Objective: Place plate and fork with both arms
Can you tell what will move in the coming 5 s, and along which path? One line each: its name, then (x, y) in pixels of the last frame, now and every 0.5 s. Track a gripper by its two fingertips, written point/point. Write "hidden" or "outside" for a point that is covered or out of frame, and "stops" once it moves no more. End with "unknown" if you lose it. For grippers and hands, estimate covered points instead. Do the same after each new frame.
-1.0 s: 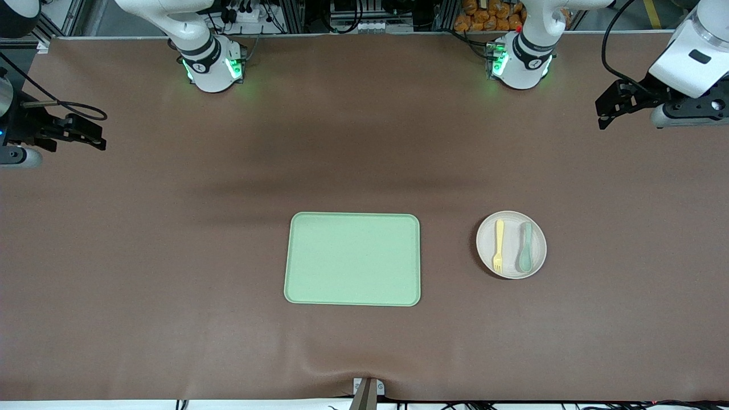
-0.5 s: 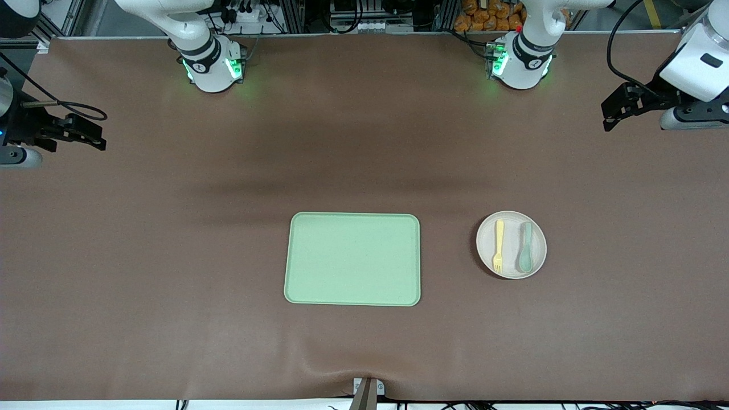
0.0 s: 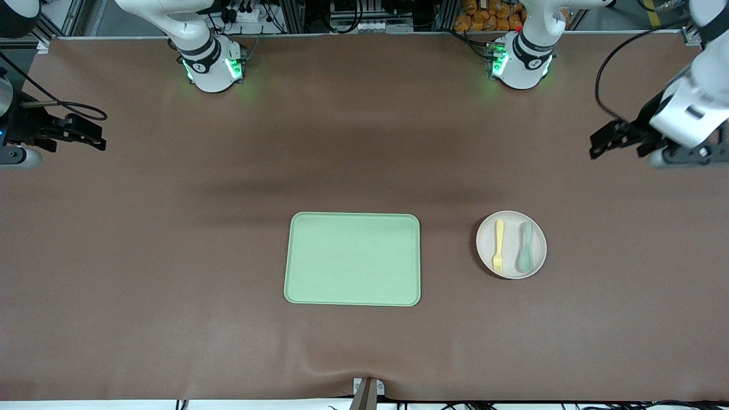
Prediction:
beige round plate: (511, 245) (511, 245) (511, 245) (511, 245) (513, 248) (475, 258) (399, 248) (374, 254) (373, 259) stops
yellow fork: (499, 246) (499, 246) (499, 246) (499, 246) (500, 250) (463, 260) (388, 249) (363, 255) (362, 261) stops
grey-green spoon: (525, 248) (525, 248) (526, 248) (526, 248) (528, 252) (494, 262) (418, 251) (390, 259) (388, 264) stops
robot's left gripper: (593, 156)/(637, 153) (555, 215)/(589, 212) (541, 242)/(568, 238) (539, 244)/(557, 241) (544, 246)/(546, 245) (510, 254)/(511, 254) (431, 244)/(432, 244) (403, 251)/(404, 251) (404, 258)/(406, 258) (410, 260)/(434, 260) (508, 211)/(549, 208)
robot's right gripper: (57, 147)/(102, 146) (57, 148)/(102, 146) (57, 148)/(102, 146) (57, 148)/(102, 146) (57, 148)/(102, 146) (57, 148)/(102, 146) (58, 148)/(103, 147) (62, 153)/(107, 151) (105, 179)/(143, 176) (241, 225)/(275, 212) (316, 265)/(347, 255)

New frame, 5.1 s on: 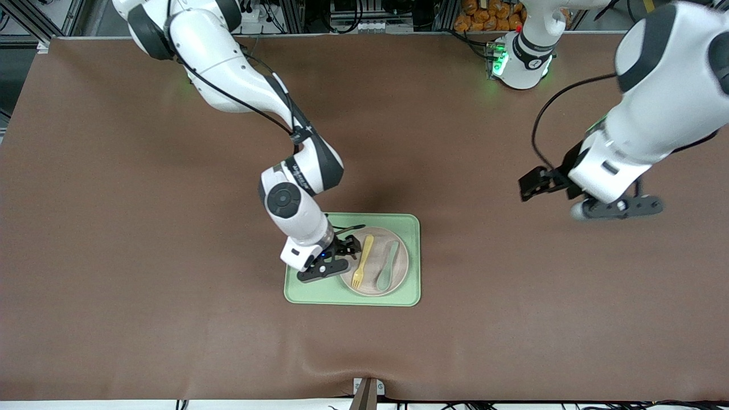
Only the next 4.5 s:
yellow fork: (362, 262) (362, 263) (362, 264) (352, 267) (337, 271) (322, 274) stops
robot's left gripper: (525, 198)/(567, 195) (581, 174)/(626, 169) (590, 160)/(638, 156) (604, 147)/(652, 145) (603, 139)/(652, 136) (599, 138)/(649, 135) (597, 137)/(646, 135) stops
robot's right gripper: (323, 265)/(353, 257) (349, 252)/(379, 248) (350, 252)/(376, 251) (365, 253)/(369, 252) (353, 262)/(358, 262) (321, 257)/(325, 257) (310, 253)/(325, 255) (227, 259)/(261, 258) (105, 197)/(145, 192) (46, 124)/(91, 123)

